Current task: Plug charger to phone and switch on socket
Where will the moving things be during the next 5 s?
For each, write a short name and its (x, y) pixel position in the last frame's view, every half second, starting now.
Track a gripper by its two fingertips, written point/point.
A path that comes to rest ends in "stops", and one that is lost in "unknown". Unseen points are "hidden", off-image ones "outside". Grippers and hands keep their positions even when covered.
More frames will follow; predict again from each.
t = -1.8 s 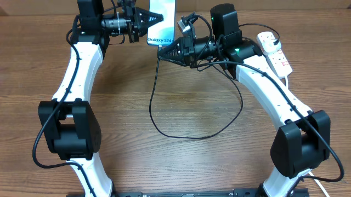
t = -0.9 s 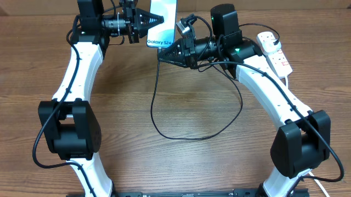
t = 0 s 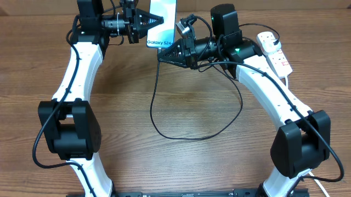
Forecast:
Galaxy smartphone: (162, 22) (161, 21) (163, 25) (157, 34) (152, 44) (160, 56) (168, 65) (172, 68) (171, 69) (170, 70) (169, 71)
black charger cable: (211, 83) (211, 83) (210, 83) (209, 87) (208, 90) (210, 93) (212, 95) stops
robot's left gripper: (163, 23)/(163, 23) (163, 23)/(163, 23) (163, 25)/(163, 25) (156, 24)/(156, 24) (153, 44)/(153, 44) (166, 58)/(166, 58) (170, 67)/(170, 66) (172, 67)/(172, 67) (172, 68)/(172, 68) (170, 69)/(171, 69) (168, 73)/(170, 71)
robot's right gripper: (160, 58)/(160, 58) (160, 57)/(160, 57) (161, 47)/(166, 56) (162, 51)/(170, 63) (185, 72)/(204, 83) (194, 77)/(215, 86) stops

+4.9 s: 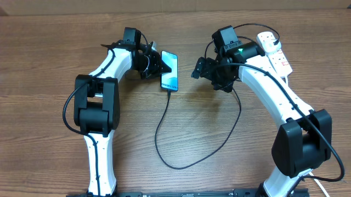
robot's left gripper: (168, 72)/(170, 71) (166, 74)/(170, 72) (164, 76)/(169, 73) (160, 78)/(166, 75) (149, 79)/(154, 77) (111, 69)/(138, 65) (108, 80)/(138, 79) (91, 99)/(128, 103) (94, 95)/(129, 98) (100, 89)/(133, 90) (106, 86)/(137, 85)
robot's right gripper: (194, 77)/(215, 86) (194, 77)/(215, 86) (194, 77)/(215, 86) (194, 78)/(215, 87) (193, 78)/(217, 86) (196, 82)/(221, 85) (251, 38)/(281, 42) (306, 29)/(335, 40) (295, 44)/(322, 51) (288, 51)/(313, 58) (287, 50)/(312, 58)

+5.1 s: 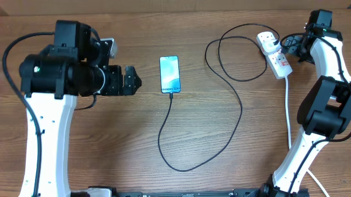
robot's left gripper: (109, 86)/(139, 84) (117, 86)/(145, 78) (115, 89)/(143, 80) (112, 87)/(141, 79) (112, 87)/(141, 79) (112, 87)/(141, 79) (112, 87)/(141, 79) (111, 88)/(140, 79) (109, 88)/(139, 79) (109, 89)/(139, 81) (108, 91)/(138, 83)
robot's right gripper: (286, 50)/(311, 58) (285, 48)/(309, 57) (286, 48)/(310, 56) (283, 48)/(307, 57) (282, 52)/(305, 60) (281, 51)/(304, 60) (280, 51)/(302, 60) (280, 52)/(302, 61) (279, 52)/(301, 61) (276, 56)/(297, 68) (301, 45)/(326, 65)

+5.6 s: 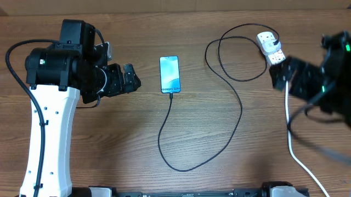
robot's right gripper: (272, 76)/(307, 87) (283, 107)/(320, 115) (279, 134)/(314, 140) (278, 153)/(312, 153) (271, 157)/(303, 154) (272, 156)/(304, 154) (262, 140)/(293, 142) (253, 133)/(281, 130) (242, 122)/(269, 112) (238, 117)/(267, 105) (238, 115)/(266, 104)

